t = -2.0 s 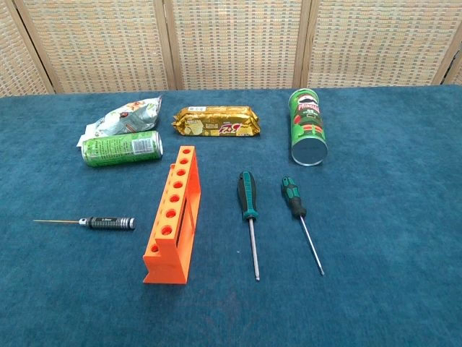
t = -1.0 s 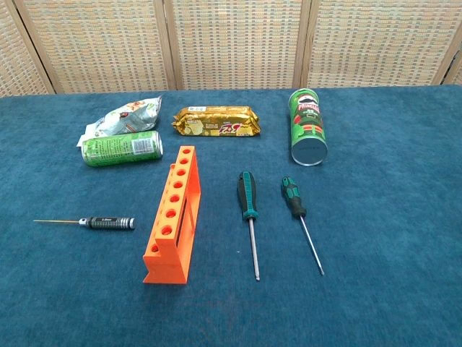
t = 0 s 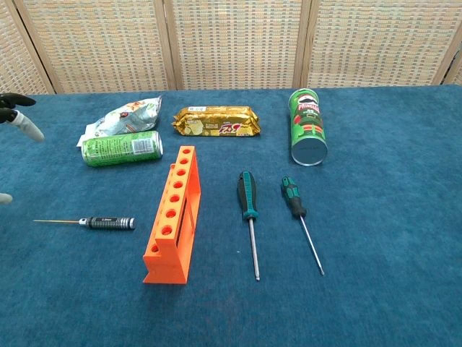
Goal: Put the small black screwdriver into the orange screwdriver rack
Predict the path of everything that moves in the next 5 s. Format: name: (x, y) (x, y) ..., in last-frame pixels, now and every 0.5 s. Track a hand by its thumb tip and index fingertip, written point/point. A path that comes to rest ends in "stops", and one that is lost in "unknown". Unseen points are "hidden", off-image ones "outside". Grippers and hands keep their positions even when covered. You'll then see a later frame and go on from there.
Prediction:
small black screwdriver: (97, 223) (97, 223) (97, 223) (97, 223) (97, 223) (97, 223) (99, 219) (104, 189) (106, 126) (132, 93) (171, 101)
five-fingered robot hand: (10, 198)/(42, 139) (60, 207)/(82, 167) (94, 226)/(110, 195) (105, 232)/(118, 209) (114, 232)/(124, 211) (122, 232)/(130, 214) (125, 226)/(128, 211) (123, 189)/(124, 173) (116, 107)/(113, 92) (136, 63)/(131, 47) (177, 68)/(170, 52)

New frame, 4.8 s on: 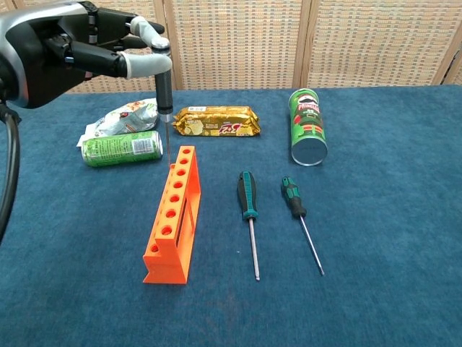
small black screwdriver: (165, 97) (180, 108) (181, 122) (178, 142) (178, 155) (178, 163) (179, 163) (179, 162) (179, 162) (180, 165) (180, 166)
five-fingered robot hand: (170, 64)/(163, 48) (188, 75)/(181, 59) (190, 89)/(183, 73) (183, 110)/(176, 96) (182, 125)/(175, 110) (181, 134)/(174, 120) (183, 132)/(176, 119) (183, 131)/(176, 118) (183, 133)/(177, 119) (184, 139)/(177, 124) (183, 147)/(184, 107)

